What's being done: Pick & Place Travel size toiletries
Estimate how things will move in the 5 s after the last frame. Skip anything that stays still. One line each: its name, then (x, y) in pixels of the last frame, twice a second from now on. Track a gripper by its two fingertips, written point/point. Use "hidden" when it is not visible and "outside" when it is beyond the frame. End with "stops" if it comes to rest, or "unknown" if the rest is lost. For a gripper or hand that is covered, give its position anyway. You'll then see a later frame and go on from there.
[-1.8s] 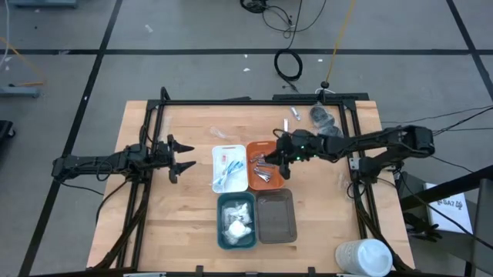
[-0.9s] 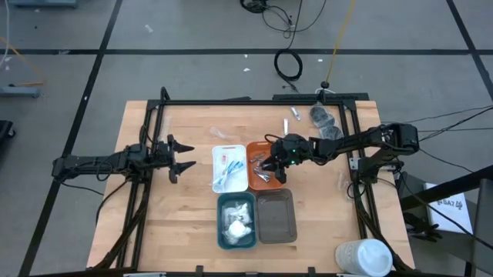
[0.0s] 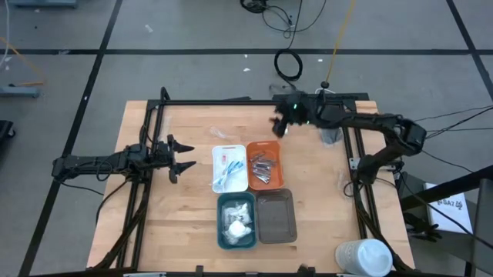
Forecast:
small silver tube: hidden (295, 113) hidden hidden hidden (286, 117) (283, 141) (280, 162) (269, 161) (264, 159) (260, 158)
robot's right gripper: (270, 118)/(274, 112) (286, 109)/(292, 105) (290, 113)/(296, 110) (294, 115)/(296, 114) (294, 113)/(295, 112) (285, 120)/(286, 119) (287, 145)/(288, 144) (284, 166)/(284, 164) (273, 164)/(273, 162) (264, 160)/(264, 159) (264, 160)/(264, 158)

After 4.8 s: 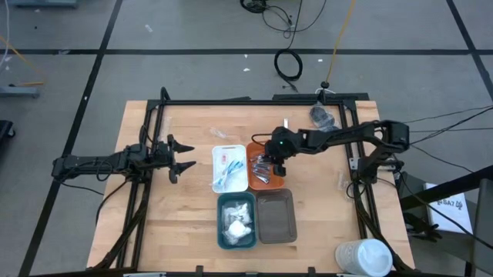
small silver tube: (286, 126) (286, 126) (286, 126) (286, 126) hidden hidden (286, 126) hidden hidden hidden (285, 141)
robot's right gripper: (264, 160)/(264, 158) (263, 160)/(263, 157) (262, 159)/(262, 156) (262, 162)/(263, 153) (272, 137)/(275, 128) (285, 125)/(291, 120) (282, 127)/(288, 122) (282, 129)/(288, 124) (286, 132)/(287, 131) (286, 128)/(288, 126) (286, 136)/(287, 134)

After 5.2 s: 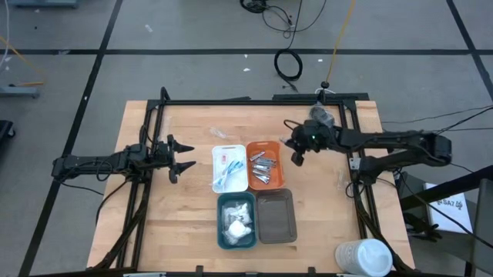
small silver tube: (285, 141) (276, 163) (269, 167) (264, 171) (264, 172) (264, 172) (265, 173) (265, 175) stops
robot's right gripper: (286, 143)/(286, 142) (278, 165)/(278, 163) (269, 168)/(269, 166) (264, 173)/(264, 171) (265, 174)/(265, 172) (265, 174)/(265, 172) (265, 175)/(265, 172) (264, 176)/(264, 170) (274, 149)/(276, 143) (299, 123)/(306, 117) (299, 115)/(308, 109)

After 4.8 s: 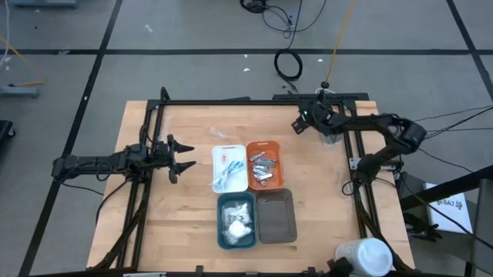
white plastic jar: (364, 256) (364, 255) (363, 252) (363, 252) (363, 252) (362, 249) stops
robot's right gripper: (300, 116)/(310, 110) (298, 116)/(307, 110) (303, 114)/(311, 108) (301, 118)/(309, 112) (311, 114)/(319, 109) (312, 114)/(318, 108) (307, 116)/(313, 112) (308, 116)/(311, 113) (306, 114)/(314, 108) (308, 115)/(315, 109) (309, 114)/(312, 111)

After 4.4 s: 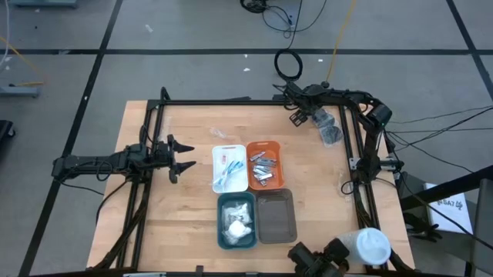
black item in clear bag: (318, 115) (315, 119) (311, 122) (306, 125) (293, 125) (284, 161) (279, 203) (277, 219) (275, 231) stops
robot's right gripper: (308, 115)/(315, 109) (309, 114)/(313, 110) (305, 125)/(305, 125) (296, 124)/(296, 124) (291, 120)/(291, 120) (284, 162)/(284, 162) (288, 221)/(288, 221) (287, 222)/(286, 221) (285, 219)/(280, 211) (284, 143)/(288, 137) (311, 135)/(317, 130)

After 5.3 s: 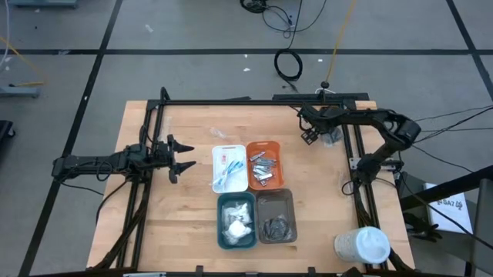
black item in clear bag: (330, 135) (332, 135) (333, 134) (329, 135) (315, 140) (298, 149) (286, 183) (279, 212) (277, 217) stops
robot's right gripper: (316, 133)/(326, 125) (322, 135)/(331, 129) (326, 132)/(328, 130) (321, 135)/(321, 135) (306, 140)/(306, 140) (293, 140)/(293, 140) (283, 182)/(283, 182) (282, 212)/(282, 212) (281, 212)/(279, 208) (281, 209)/(277, 200) (291, 136)/(297, 127)

